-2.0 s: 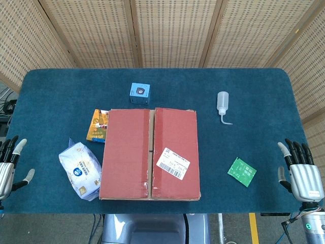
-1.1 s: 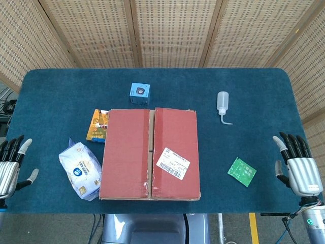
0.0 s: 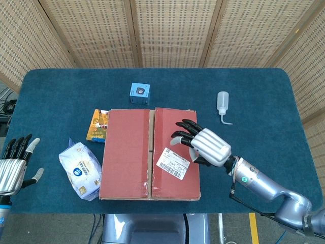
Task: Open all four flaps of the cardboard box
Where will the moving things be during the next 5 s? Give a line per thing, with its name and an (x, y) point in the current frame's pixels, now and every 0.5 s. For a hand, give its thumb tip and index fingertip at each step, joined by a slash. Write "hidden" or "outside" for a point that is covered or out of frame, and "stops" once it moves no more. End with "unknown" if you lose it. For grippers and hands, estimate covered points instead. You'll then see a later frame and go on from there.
red cardboard box: (150, 154) (150, 154) (150, 154) (150, 154) (151, 154) (151, 153) (151, 153) (159, 152) (174, 155) (162, 155) (161, 155)
left robot hand: (42, 169)/(39, 138) (44, 168)/(41, 138) (45, 169)/(42, 139) (45, 169)/(43, 140) (47, 169)/(44, 140) (48, 168)/(45, 138) (50, 167)/(48, 138) (52, 166)/(50, 137) (55, 165)/(56, 136) (72, 158)/(82, 130) (101, 156)/(122, 138)
right robot hand: (191, 148)/(171, 144) (169, 157)/(150, 152) (161, 159)/(144, 155) (164, 158)/(148, 152) (167, 155)/(155, 154) (176, 147)/(165, 146) (194, 137)/(182, 134) (216, 128)/(203, 124) (238, 127)/(224, 123) (251, 132)/(236, 118) (258, 142)/(244, 125)

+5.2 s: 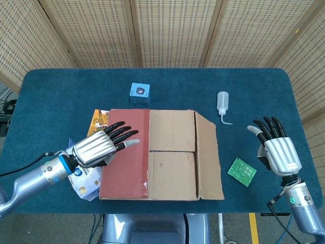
red cardboard box: (161, 155) (161, 155) (161, 155) (161, 154) (160, 154) (160, 153) (158, 152) (149, 153) (137, 154) (144, 155) (144, 155)
left robot hand: (113, 156)/(139, 141) (141, 159)/(159, 153) (145, 160)/(158, 158) (141, 158)/(152, 157) (134, 152)/(145, 150) (121, 147)/(133, 142) (100, 142)/(113, 136) (79, 139)/(92, 132) (61, 134)/(73, 127) (79, 140)/(92, 111) (104, 145)/(119, 110)
right robot hand: (261, 146)/(248, 127) (265, 145)/(252, 127) (267, 146)/(254, 127) (266, 146)/(254, 127) (265, 145)/(252, 127) (263, 144)/(250, 126) (260, 144)/(246, 126) (256, 143)/(243, 126) (254, 143)/(240, 126) (255, 145)/(242, 128) (256, 146)/(242, 128)

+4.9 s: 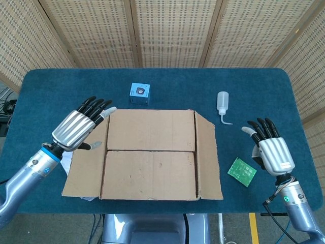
red cardboard box: (144, 155) (144, 155) (144, 155) (144, 155) (144, 155) (144, 155) (144, 155) (144, 154) (145, 148) stops
left robot hand: (101, 143)/(116, 108) (118, 150)/(134, 117) (129, 155)/(146, 123) (130, 152)/(144, 118) (129, 151)/(142, 116) (128, 149)/(140, 115) (128, 138)/(139, 103) (124, 112)/(130, 77) (124, 97)/(131, 62) (127, 95)/(135, 62) (130, 101)/(139, 72)
right robot hand: (255, 145)/(242, 128) (256, 147)/(244, 130) (260, 148)/(247, 130) (262, 148)/(249, 130) (264, 147)/(251, 129) (265, 147)/(252, 129) (265, 146)/(253, 128) (265, 146)/(252, 128) (265, 146)/(252, 128) (265, 147)/(253, 129) (266, 148)/(254, 130)

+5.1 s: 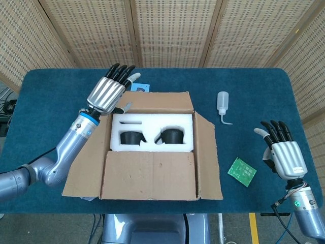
red cardboard box: (145, 149) (145, 149) (145, 149) (145, 149) (145, 149) (145, 149) (145, 149) (145, 149) (145, 150) (145, 156) (145, 167)
left robot hand: (131, 103)/(140, 74) (133, 123)/(136, 111) (132, 151)/(135, 139) (132, 160)/(134, 147) (132, 162)/(133, 149) (132, 164)/(133, 151) (128, 166)/(135, 155) (128, 186)/(136, 171) (128, 210)/(139, 192) (131, 223)/(140, 207) (128, 222)/(138, 205)

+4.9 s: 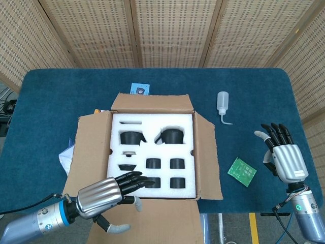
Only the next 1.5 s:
left robot hand: (129, 226)/(140, 211) (121, 204)/(131, 182) (79, 172)/(82, 147) (57, 172)/(55, 148)
right robot hand: (268, 151)/(254, 132) (268, 151)/(255, 133) (275, 152)/(264, 132) (276, 157)/(266, 137)

